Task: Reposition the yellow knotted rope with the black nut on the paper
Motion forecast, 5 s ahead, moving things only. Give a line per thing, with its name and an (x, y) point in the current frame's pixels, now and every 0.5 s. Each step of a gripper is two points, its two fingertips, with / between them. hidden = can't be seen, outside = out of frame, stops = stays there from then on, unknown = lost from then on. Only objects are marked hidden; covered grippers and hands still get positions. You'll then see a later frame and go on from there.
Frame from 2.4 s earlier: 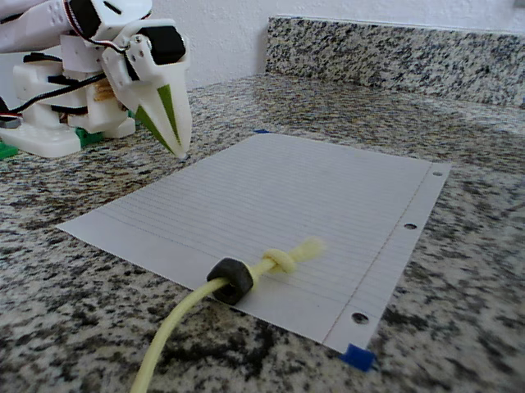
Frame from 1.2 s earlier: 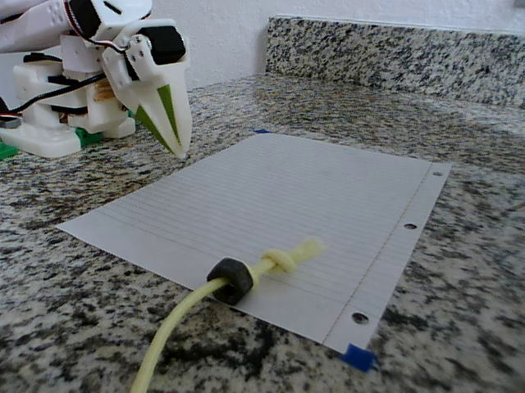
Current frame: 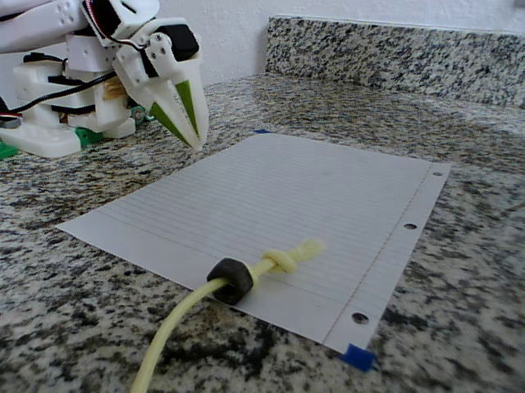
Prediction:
yellow knotted rope with black nut: (215, 291) (215, 291) (215, 291) (215, 291) (215, 291) (215, 292) (214, 292) (218, 287) (229, 272) (239, 258) (171, 212)
white gripper with green pads: (197, 151)/(202, 148) (211, 125)/(217, 122) (230, 154)/(241, 153) (249, 182)/(266, 185) (267, 210)/(291, 216) (267, 231)/(290, 239) (266, 252)/(289, 263) (269, 252)/(292, 264) (278, 221)/(301, 232) (287, 190)/(311, 200) outside

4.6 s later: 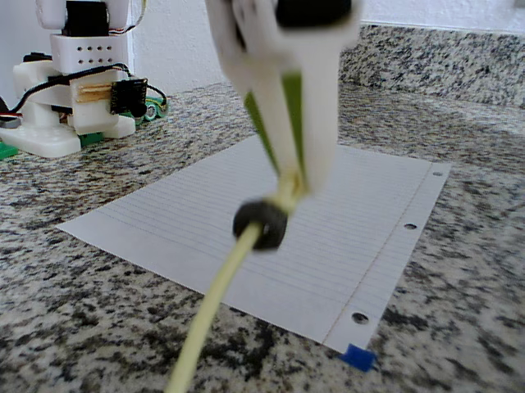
yellow knotted rope with black nut: (241, 255) (153, 201) (65, 147) (27, 117) (65, 123) (103, 129) (154, 137) (205, 144) (228, 156) (232, 170) (237, 183)
white gripper with green pads: (289, 184)/(313, 193) outside outside outside outside outside outside (277, 65)/(290, 52) (274, 76)/(291, 57) (269, 94)/(292, 66) (264, 112)/(294, 75)

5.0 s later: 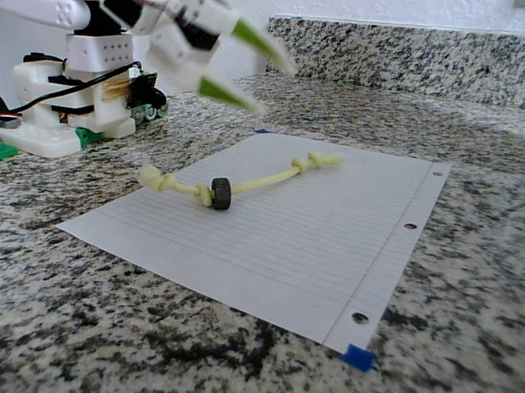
yellow knotted rope with black nut: (237, 183) (237, 183) (237, 183) (237, 183) (236, 183) (236, 182) (237, 181) (236, 173) (233, 139) (208, 119) (148, 119)
white gripper with green pads: (264, 112)/(294, 75) (197, 136)/(215, 123) (171, 155)/(179, 154) (159, 172)/(160, 178) (161, 186)/(162, 196) (163, 192)/(164, 202) (165, 192)/(167, 200) (167, 180)/(171, 187) (167, 124)/(181, 129) (167, 90)/(187, 93) outside

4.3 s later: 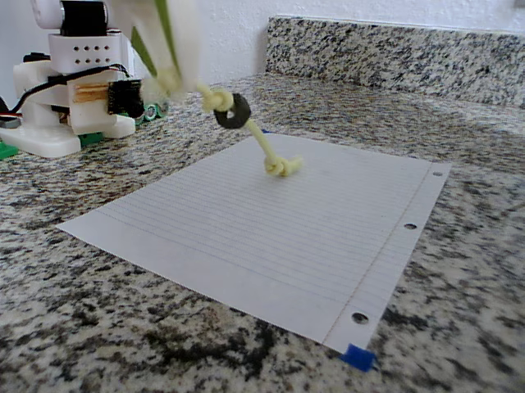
yellow knotted rope with black nut: (231, 119) (172, 119) (113, 119) (63, 116) (67, 111) (131, 135) (180, 156) (221, 173) (224, 176) (228, 181) (232, 186)
white gripper with green pads: (167, 90)/(187, 93) outside outside outside outside (182, 0)/(201, 5) (227, 45)/(243, 42) (263, 84)/(276, 75) (260, 100)/(272, 93) (267, 92)/(277, 87) (275, 84)/(282, 82)

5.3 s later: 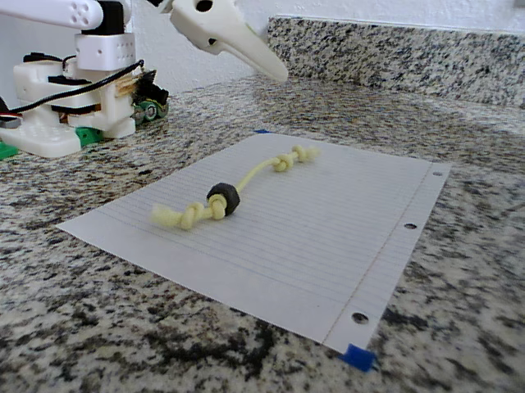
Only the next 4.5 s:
white gripper with green pads: (279, 79)/(285, 79) (268, 73)/(275, 70) (254, 76)/(260, 70) (225, 114)/(231, 110) (200, 146)/(206, 143) (193, 151)/(199, 148) (189, 154)/(194, 151) stops

